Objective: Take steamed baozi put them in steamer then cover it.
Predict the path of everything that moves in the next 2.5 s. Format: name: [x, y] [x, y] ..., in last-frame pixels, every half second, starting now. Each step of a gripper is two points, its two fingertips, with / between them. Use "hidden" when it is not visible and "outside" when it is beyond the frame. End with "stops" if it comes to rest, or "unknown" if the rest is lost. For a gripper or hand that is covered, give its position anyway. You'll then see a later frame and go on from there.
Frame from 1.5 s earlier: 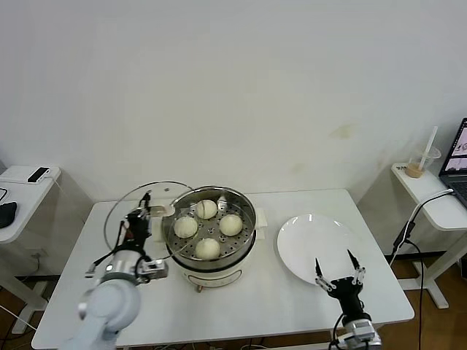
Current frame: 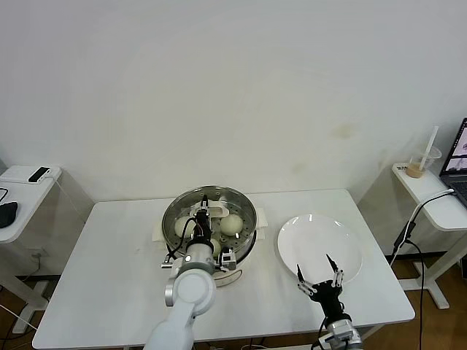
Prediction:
robot's left gripper: [206, 195]/[207, 197] [206, 194]/[207, 199] [204, 191]/[209, 209] [191, 201]/[202, 222] [131, 232]/[164, 245] [88, 282]/[126, 279]
robot's right gripper: [327, 255]/[299, 264] [325, 256]/[297, 265] [326, 258]/[298, 268] [329, 262]/[301, 271] [332, 261]/[303, 270] [326, 270]/[298, 279]

